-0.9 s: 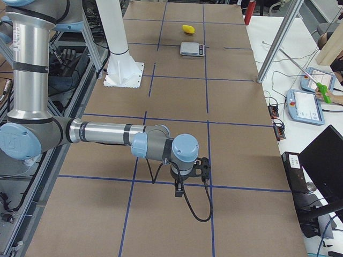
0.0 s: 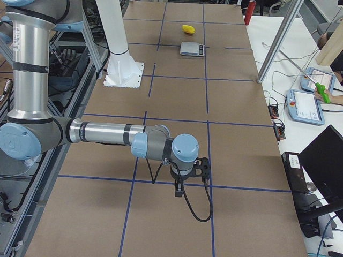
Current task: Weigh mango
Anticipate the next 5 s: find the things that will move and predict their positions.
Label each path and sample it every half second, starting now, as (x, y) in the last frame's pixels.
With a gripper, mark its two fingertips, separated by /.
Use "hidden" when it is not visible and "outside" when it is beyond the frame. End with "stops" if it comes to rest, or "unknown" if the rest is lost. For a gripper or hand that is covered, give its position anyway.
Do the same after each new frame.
yellow mango: (189, 29) (189, 29) (189, 29) (189, 29) (189, 29) (189, 29) (188, 24) (188, 20) (189, 18) (190, 16) (190, 24)
right gripper: outside outside outside (189, 28)/(189, 25) (189, 29)/(189, 26) (189, 32)/(189, 29) (188, 27)/(188, 23) (188, 22)/(188, 19) (189, 21)/(189, 17) (190, 19)/(190, 16) (191, 27)/(191, 23)

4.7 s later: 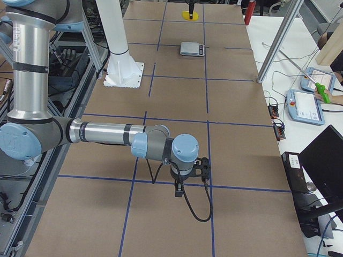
yellow mango: (190, 16) (191, 30) (191, 41) (190, 43) stops
right gripper: (191, 19)/(191, 15) (191, 33)/(191, 30) (192, 44)/(191, 40) (191, 45)/(191, 41) outside outside outside outside outside outside outside

